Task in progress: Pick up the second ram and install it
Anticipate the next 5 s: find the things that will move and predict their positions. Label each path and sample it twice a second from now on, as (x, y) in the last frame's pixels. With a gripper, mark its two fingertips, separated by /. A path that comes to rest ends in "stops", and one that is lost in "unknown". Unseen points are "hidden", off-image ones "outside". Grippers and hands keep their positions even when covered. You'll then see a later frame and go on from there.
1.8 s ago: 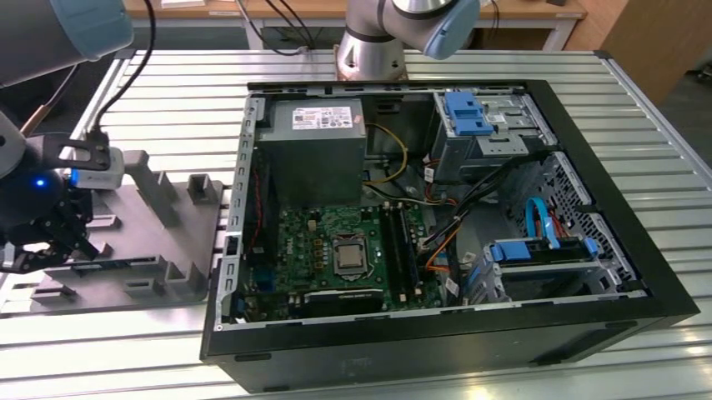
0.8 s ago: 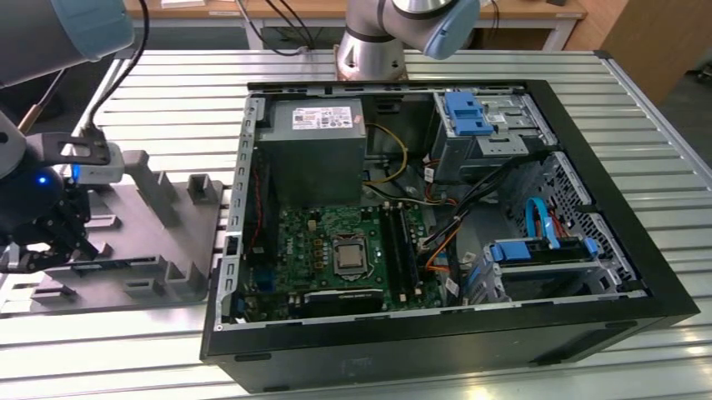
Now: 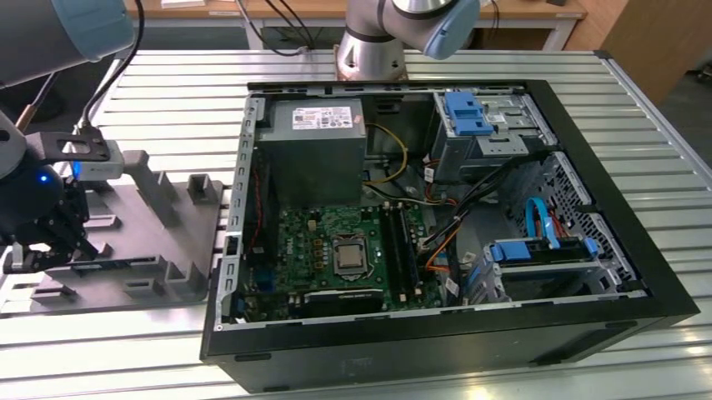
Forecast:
gripper: (92, 262)/(92, 262) (92, 262)/(92, 262) (92, 262)/(92, 262) (94, 257)/(90, 267) (95, 255)/(90, 269) (98, 258)/(93, 272) (102, 262)/(97, 275) (105, 265)/(101, 278) (107, 266)/(103, 280) (107, 267)/(103, 278) (106, 272)/(105, 274)

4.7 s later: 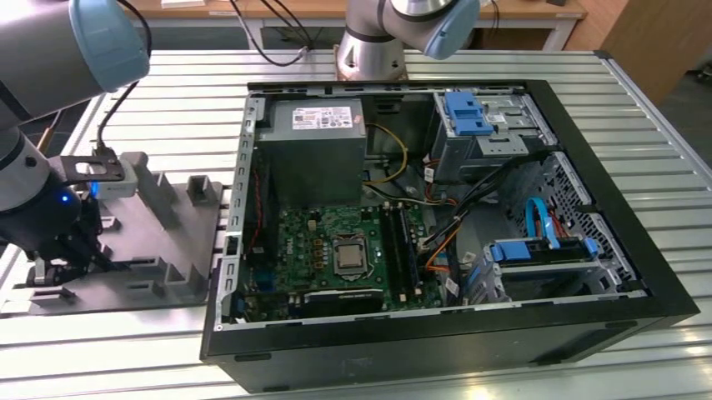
RAM stick: (103, 269) (103, 269) (103, 269) (103, 268) (101, 267) (97, 261) (94, 256) (90, 252) (86, 248) (83, 244) (80, 241)
gripper: (106, 270)/(104, 276) (106, 272)/(105, 274) (106, 272)/(105, 274) (106, 271)/(105, 274) (104, 270)/(103, 273) (99, 265)/(98, 268) (93, 260)/(92, 262) (88, 255)/(87, 258) (85, 252)/(84, 255) (82, 249)/(81, 252) (80, 246)/(79, 249)

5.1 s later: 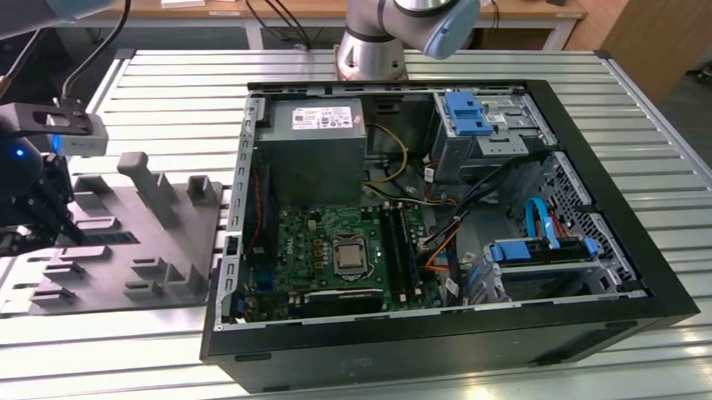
RAM stick: (79, 240) (77, 237) (75, 235) (74, 232) (73, 230) (71, 227) (69, 224) (68, 223) (66, 221) (63, 219) (59, 214)
gripper: (79, 246)/(78, 248) (77, 243)/(76, 246) (75, 241)/(74, 244) (73, 239)/(72, 242) (71, 236)/(70, 239) (68, 233)/(67, 236) (68, 231)/(66, 234) (67, 229)/(66, 232) (66, 228)/(64, 230) (63, 225)/(62, 228) (59, 221)/(58, 224)

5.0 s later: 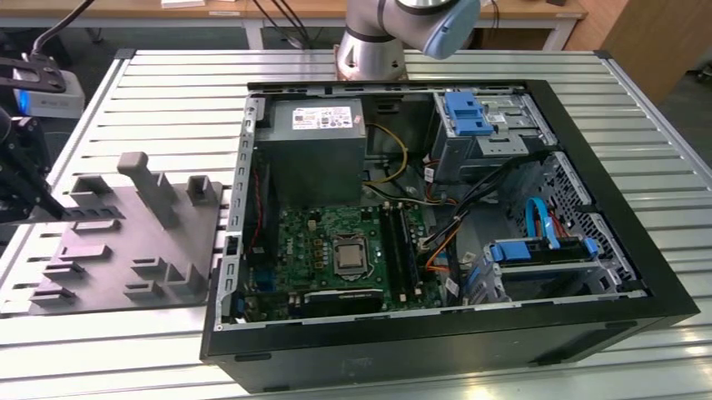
RAM stick: (59, 214) (53, 207) (47, 199) (38, 190) (30, 182) (20, 175) (13, 169) (9, 164) (6, 161) (14, 160) (26, 159)
gripper: (59, 221)/(58, 224) (53, 214)/(52, 217) (45, 206)/(43, 209) (34, 197)/(33, 200) (27, 189)/(25, 192) (21, 183)/(19, 187) (14, 177)/(13, 181) (8, 172)/(7, 175) (6, 169)/(4, 172) (6, 169)/(4, 172) (18, 169)/(17, 172)

